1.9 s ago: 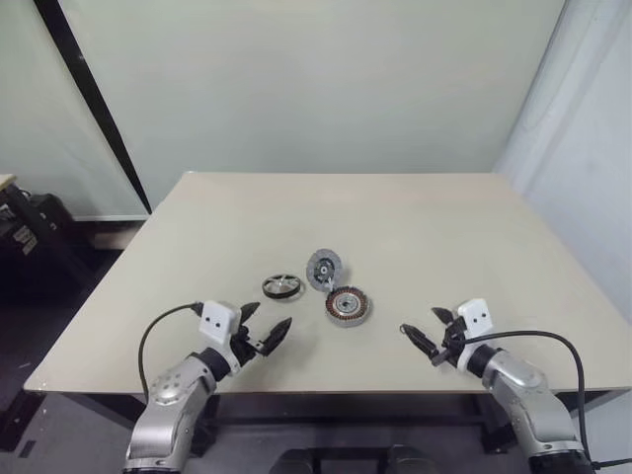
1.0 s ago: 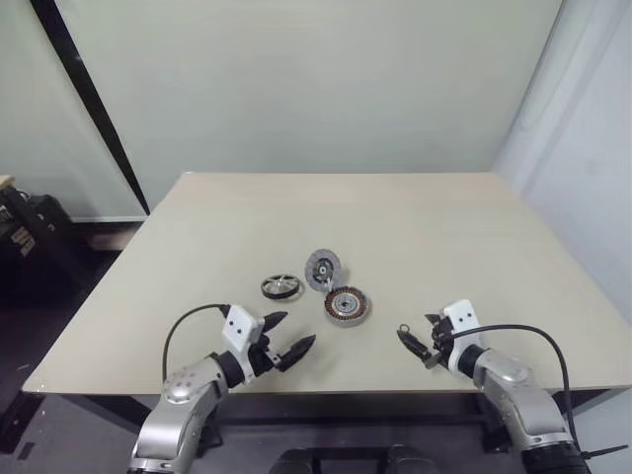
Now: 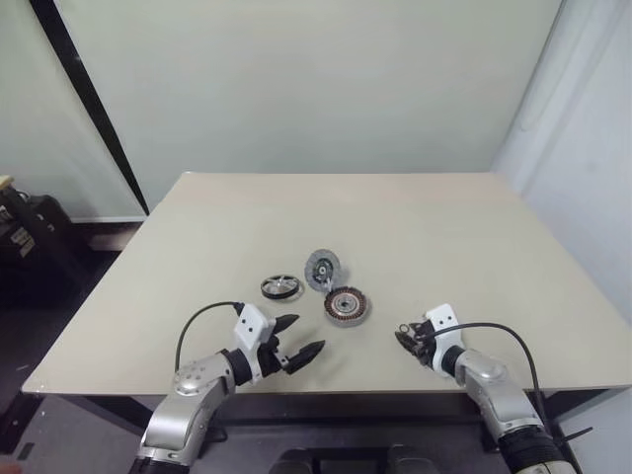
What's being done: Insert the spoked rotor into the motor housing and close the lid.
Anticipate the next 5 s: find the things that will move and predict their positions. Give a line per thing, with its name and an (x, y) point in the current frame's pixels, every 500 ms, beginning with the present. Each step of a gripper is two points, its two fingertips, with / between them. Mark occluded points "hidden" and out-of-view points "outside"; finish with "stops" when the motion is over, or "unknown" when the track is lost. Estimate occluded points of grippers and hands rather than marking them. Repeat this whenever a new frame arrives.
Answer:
small metal ring: (405, 328) (397, 318) (360, 290) (345, 296) (342, 301) stops
left gripper: (299, 316)/(325, 341) (301, 314)/(327, 339) (300, 310)/(325, 335) (289, 309)/(316, 333) (286, 309)/(313, 332) stops
right gripper: (395, 333)/(409, 324) (391, 320)/(399, 315) (356, 294)/(362, 288) (341, 299)/(348, 292) (339, 303)/(345, 298) (339, 305)/(345, 300) (338, 306)/(344, 300) (337, 306)/(343, 300) (337, 307)/(343, 301) (337, 307)/(343, 301) (333, 310)/(350, 295)

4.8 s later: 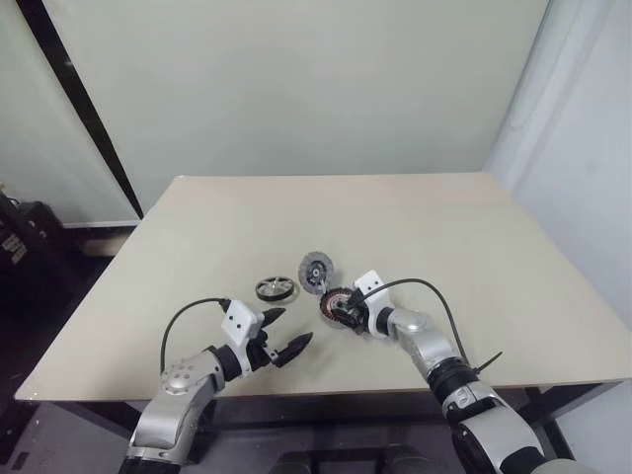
spoked rotor: (275, 288) (275, 288) (275, 288) (274, 288) (276, 287) (275, 293) (285, 303) (314, 302) (342, 300) (342, 303) (340, 309)
grey round lid: (316, 273) (315, 273) (315, 274) (315, 274) (315, 273) (316, 273) (317, 273) (316, 273) (315, 273) (317, 272) (335, 270)
left gripper: (285, 309)/(313, 332) (280, 306)/(309, 326) (268, 301)/(299, 314) (274, 288)/(292, 299) (274, 282)/(280, 289) (262, 294)/(267, 298) (268, 306)/(272, 310) (296, 303)/(300, 308) (324, 299)/(328, 305) (334, 291)/(331, 302) (323, 274)/(325, 281)
right gripper: (332, 311)/(350, 295) (335, 308)/(350, 294) (338, 293)/(347, 289) (343, 309)/(362, 292) (352, 318)/(369, 302) (366, 316)/(373, 309) (377, 314)/(381, 310) (379, 316)/(383, 313) (380, 319)/(384, 315) (381, 318)/(385, 314) (378, 310)/(382, 306)

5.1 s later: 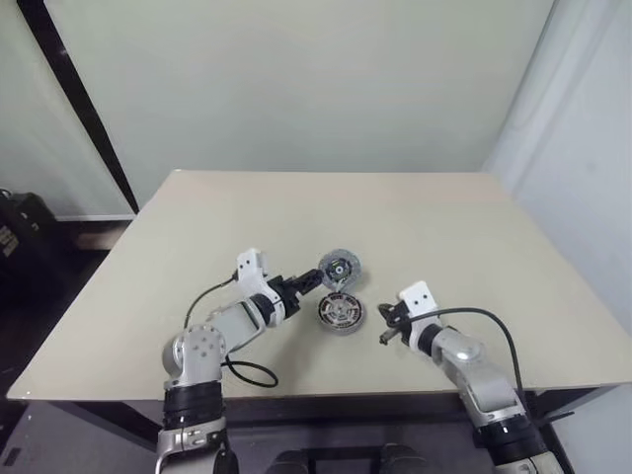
spoked rotor: (340, 310) (339, 310) (339, 310) (339, 310) (339, 310) (339, 310) (339, 313) (335, 324) (333, 329) hidden (332, 330)
motor housing with copper coils: (342, 313) (340, 313) (340, 313) (340, 313) (340, 313) (340, 313) (340, 316) (336, 327) (334, 332) stops
grey round lid: (339, 270) (339, 270) (339, 270) (339, 270) (340, 270) (342, 270) (351, 277) (361, 292) stops
left gripper: (319, 270)/(323, 276) (279, 291)/(303, 292) (270, 298)/(298, 308) (272, 313)/(299, 332) (277, 320)/(296, 335) (283, 324)/(292, 333) (285, 326)/(288, 329) stops
right gripper: (377, 308)/(381, 304) (342, 314)/(347, 309) (332, 331)/(343, 313) (340, 344)/(348, 316) (342, 343)/(350, 313) (342, 338)/(350, 308) (337, 337)/(349, 309) (323, 341)/(344, 315) (304, 350)/(330, 319) (288, 359)/(315, 325) (322, 373)/(333, 326)

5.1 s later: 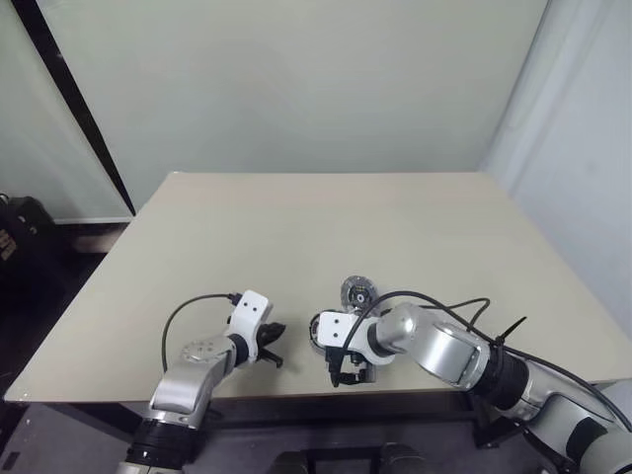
spoked rotor: (332, 330) (332, 330) (335, 328) (323, 340) (319, 343) stops
motor housing with copper coils: (333, 333) (333, 333) (336, 332) (324, 343) stops
grey round lid: (359, 296) (359, 295) (368, 302) (359, 313) (357, 320) (357, 321) (350, 325) (325, 339) stops
left gripper: (283, 325)/(286, 328) (282, 327)/(284, 329) (281, 327)/(284, 330) (283, 327)/(286, 330) (278, 329)/(281, 332) (273, 340)/(276, 343) (270, 343)/(273, 346) (273, 342)/(276, 345) (277, 348)/(280, 351) stops
right gripper: (335, 377)/(341, 326) (334, 359)/(342, 322) (332, 354)/(342, 321) (313, 357)/(327, 330) (303, 335)/(316, 313) (359, 295)/(365, 284) (356, 313)/(362, 303) (311, 331)/(322, 308) (327, 329)/(335, 299) (323, 347)/(331, 311) (320, 352)/(328, 317)

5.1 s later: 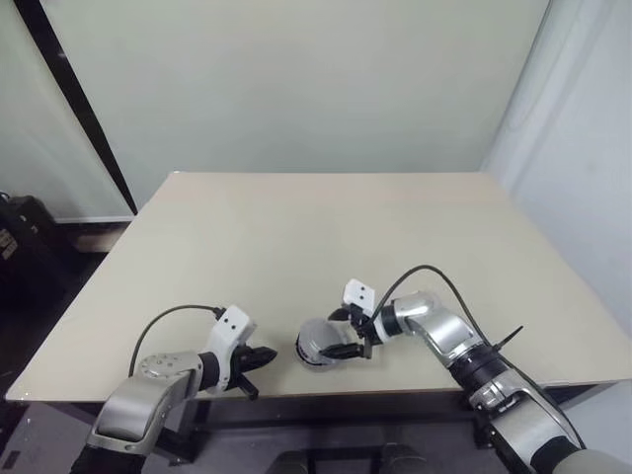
left gripper: (275, 350)/(278, 354) (273, 352)/(275, 355) (277, 350)/(280, 354) (282, 349)/(285, 353) (287, 348)/(290, 351) (288, 347)/(291, 350) (287, 347)/(290, 350) (287, 349)/(290, 352) (289, 347)/(292, 350) (292, 343)/(295, 346) (296, 339)/(299, 342)

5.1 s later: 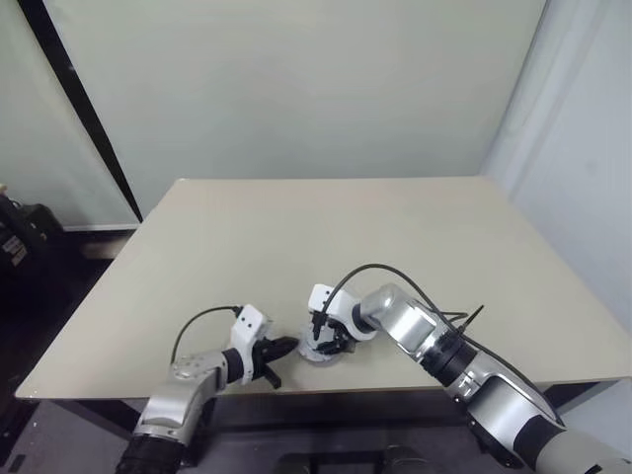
motor housing with copper coils: (322, 344) (324, 345) (325, 346) (325, 346) (323, 347) (319, 346) (316, 345) (314, 345) (311, 348) (304, 339) (296, 331)
grey round lid: (322, 339) (324, 340) (325, 341) (325, 341) (322, 342) (318, 340) (314, 339) (312, 340) (308, 342) (302, 333) (295, 325)
left gripper: (296, 339)/(299, 342) (305, 332)/(307, 336) (307, 329)/(309, 333) (307, 329)/(310, 333) (305, 330)/(308, 334) (300, 330)/(303, 334) (295, 331)/(298, 335) (281, 325)/(295, 328) (261, 317)/(281, 314) (275, 314)/(283, 327) (290, 310)/(284, 340)
right gripper: (315, 349)/(322, 321) (316, 350)/(325, 320) (323, 338)/(332, 316) (330, 320)/(342, 322) (326, 323)/(345, 336) (327, 327)/(340, 337) (329, 330)/(334, 339) (326, 332)/(331, 341) (322, 335)/(327, 344) (318, 327)/(323, 337) (314, 318)/(319, 330)

